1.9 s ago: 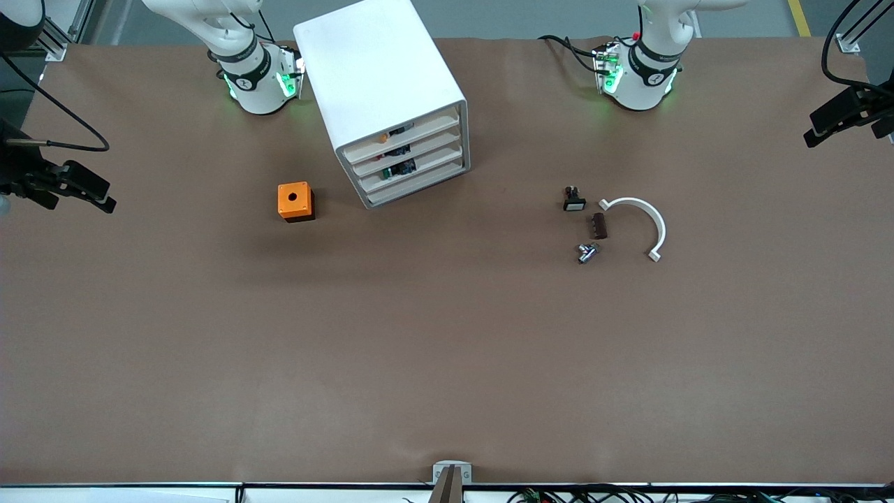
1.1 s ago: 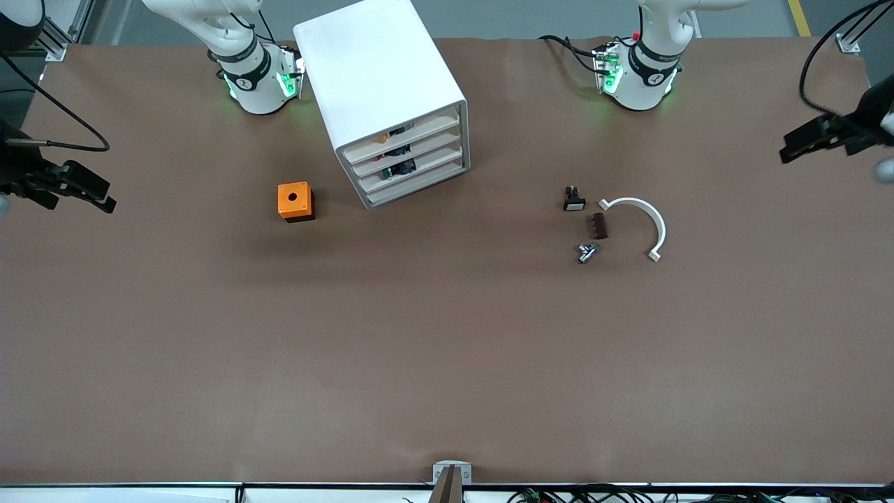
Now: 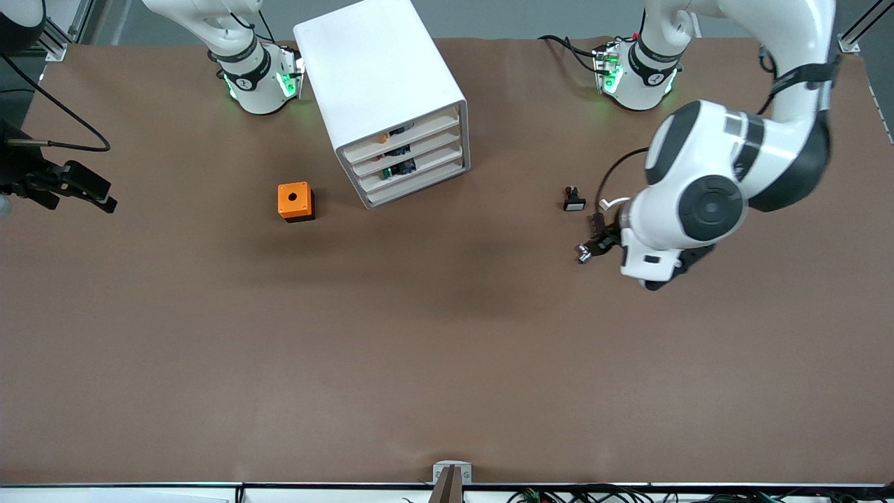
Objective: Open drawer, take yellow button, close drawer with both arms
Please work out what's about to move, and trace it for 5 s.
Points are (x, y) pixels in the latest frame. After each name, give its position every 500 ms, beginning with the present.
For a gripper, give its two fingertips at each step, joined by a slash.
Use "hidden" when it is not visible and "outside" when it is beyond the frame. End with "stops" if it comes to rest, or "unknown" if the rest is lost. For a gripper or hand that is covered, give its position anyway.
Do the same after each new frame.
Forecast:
white top drawer: (390, 119) (390, 119) (390, 119) (390, 119) (390, 119) (390, 119) (397, 130) (405, 145) (409, 154) stops
yellow push button: (394, 133) (394, 133) (394, 133) (394, 133) (394, 133) (394, 133) (402, 145) (412, 160) (417, 170) stops
robot's left gripper: (594, 238)/(631, 210) (543, 231)/(561, 190) (484, 201)/(484, 162) (453, 176)/(444, 147) (432, 157)/(425, 137) (423, 141)/(419, 128) (424, 141)/(423, 136) (446, 180)/(444, 176) (459, 207)/(452, 189) (539, 245)/(526, 212) (586, 260)/(578, 220)
robot's right gripper: (58, 205)/(112, 208) (58, 205)/(112, 208) (58, 204)/(112, 208) (59, 203)/(112, 207) (59, 203)/(112, 206) (59, 203)/(113, 206) (60, 203)/(113, 206) (66, 205)/(118, 208) (122, 205)/(171, 215) (251, 177)/(288, 204) (343, 160)/(372, 193)

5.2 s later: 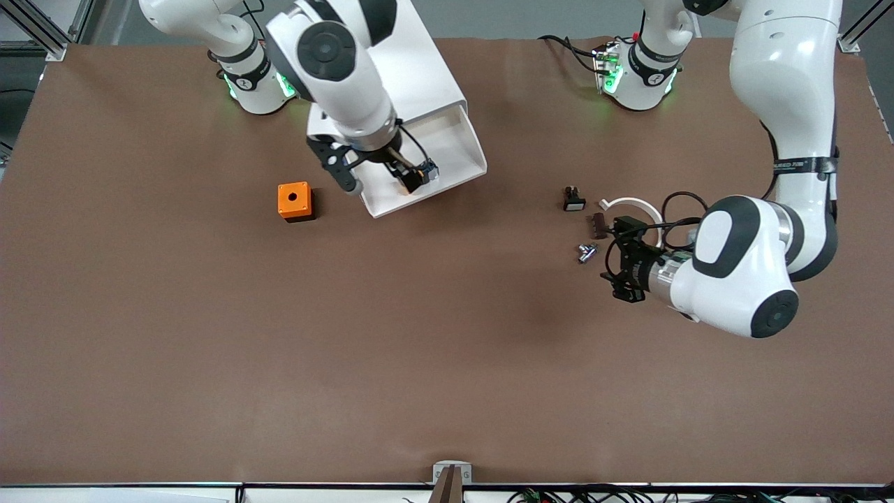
white top drawer: (412, 159) (412, 159) (412, 159) (412, 159) (411, 157) (407, 149) (403, 141) (398, 133) (391, 121) stops
yellow push button: (419, 176) (418, 177) (409, 184) (399, 191) (372, 209) (307, 254) (242, 298) (193, 334) (203, 339) stops
robot's left gripper: (604, 270)/(603, 227) (618, 274)/(632, 232) (614, 281)/(637, 244) (580, 285)/(607, 251) (508, 274)/(540, 247) (450, 231)/(486, 211) (420, 200)/(457, 184) (400, 170)/(436, 154) (394, 154)/(429, 138) (425, 198)/(460, 177) (541, 267)/(580, 240)
robot's right gripper: (382, 153)/(409, 185) (416, 151)/(441, 182) (420, 159)/(436, 179) (427, 168)/(436, 178) (368, 201)/(380, 211) (245, 259)/(259, 264) (183, 304)/(198, 307) (191, 323)/(204, 325) (200, 329)/(212, 331) (196, 327)/(219, 330) (176, 329)/(214, 332)

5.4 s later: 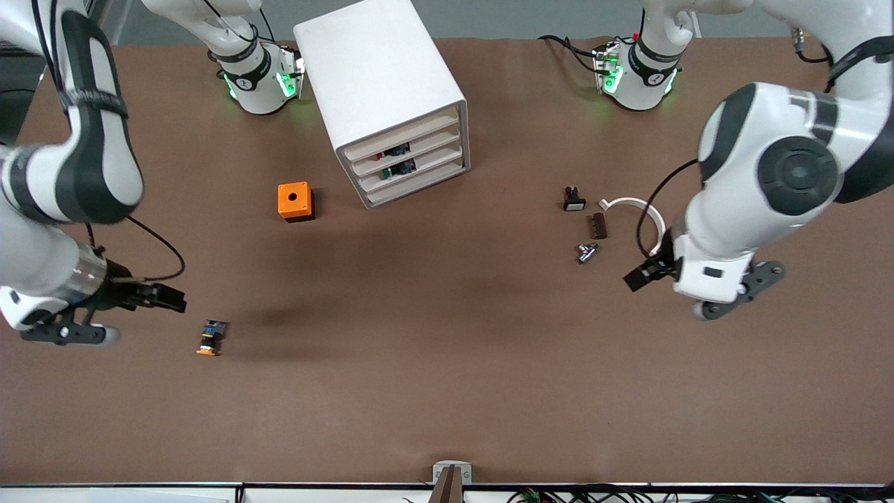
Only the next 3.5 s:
robot's left gripper: (637, 281)/(679, 254) (707, 264)/(756, 241) (747, 220)/(803, 200) (749, 182)/(809, 171) (738, 146)/(795, 138) stops
robot's right gripper: (135, 305)/(181, 307) (91, 262)/(143, 263) (62, 209)/(117, 212) (66, 203)/(121, 207) (78, 195)/(135, 197) stops

